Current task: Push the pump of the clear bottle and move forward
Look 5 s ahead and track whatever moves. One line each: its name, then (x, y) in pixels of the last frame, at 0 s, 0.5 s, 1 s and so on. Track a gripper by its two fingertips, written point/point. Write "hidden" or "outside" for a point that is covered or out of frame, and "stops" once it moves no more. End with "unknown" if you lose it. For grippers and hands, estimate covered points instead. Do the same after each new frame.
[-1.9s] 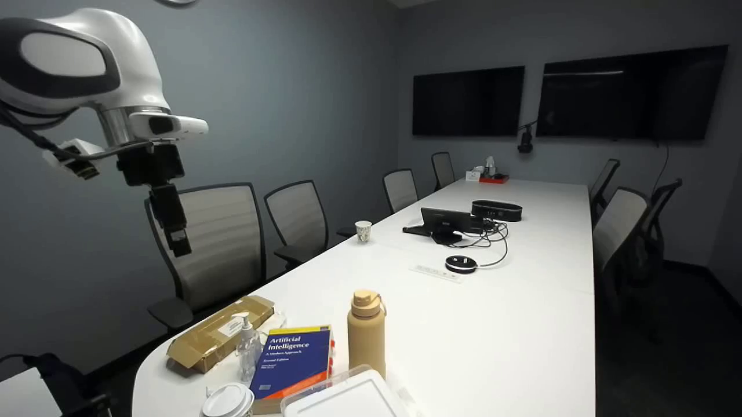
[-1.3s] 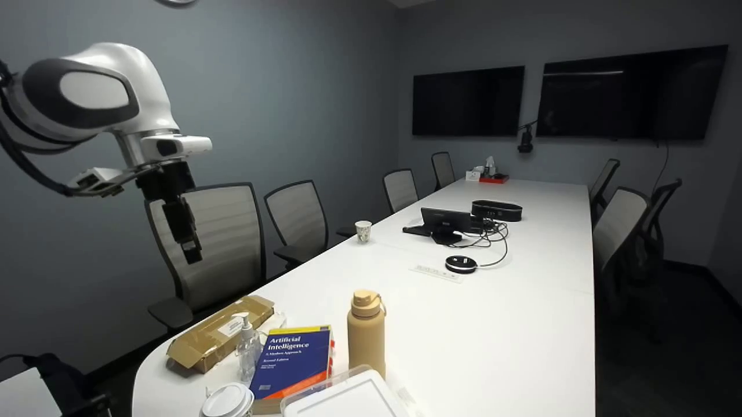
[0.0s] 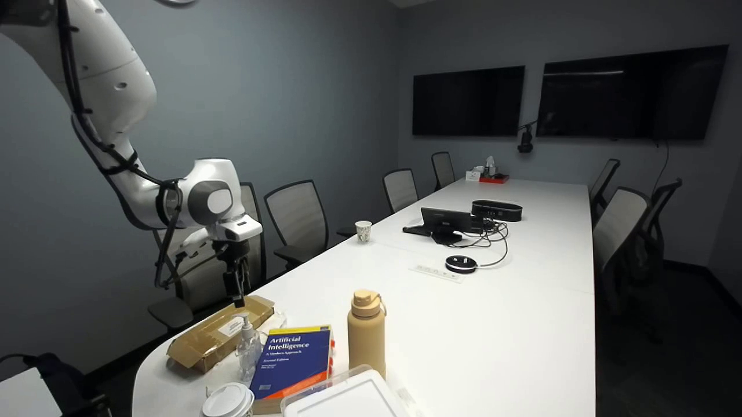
gripper: (242, 305)/(246, 289) (248, 301)/(250, 295) (251, 302)/(251, 302) (248, 305)/(248, 305) (244, 312)/(244, 312) (242, 313)/(242, 313) stops

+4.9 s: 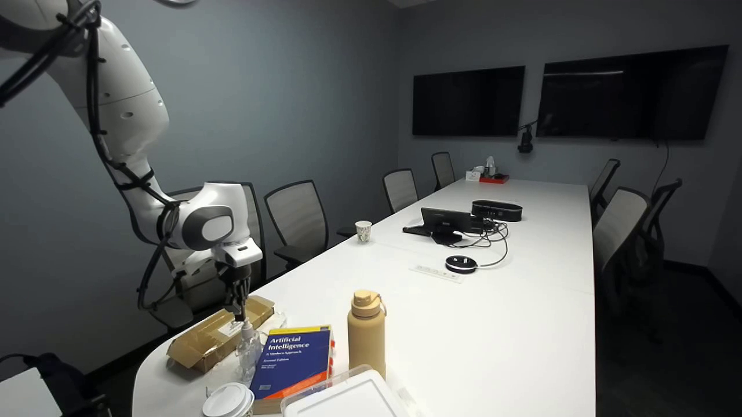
gripper: (242, 319)/(242, 319) (241, 316)/(241, 316) (241, 311)/(241, 311) (240, 302)/(240, 301) (244, 298)/(245, 297) (242, 304)/(247, 292) (240, 314)/(249, 294) (238, 327)/(248, 307) (239, 330)/(246, 317) (242, 326)/(244, 322) (245, 319)/(247, 314)

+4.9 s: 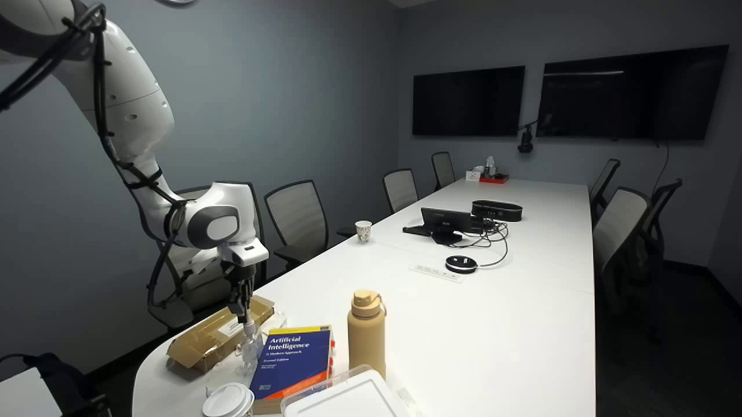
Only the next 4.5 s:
clear pump bottle: (252, 346) (257, 315) (274, 288) (288, 289) (302, 293) (315, 297) (317, 306) stops
gripper: (245, 321)/(247, 316) (248, 294)/(250, 290) (265, 267)/(265, 264) (286, 263)/(285, 260) (304, 262)/(302, 259) (314, 276)/(312, 274) (316, 285)/(311, 280) (316, 273)/(305, 263) (300, 249)/(291, 241) (264, 254)/(261, 245)

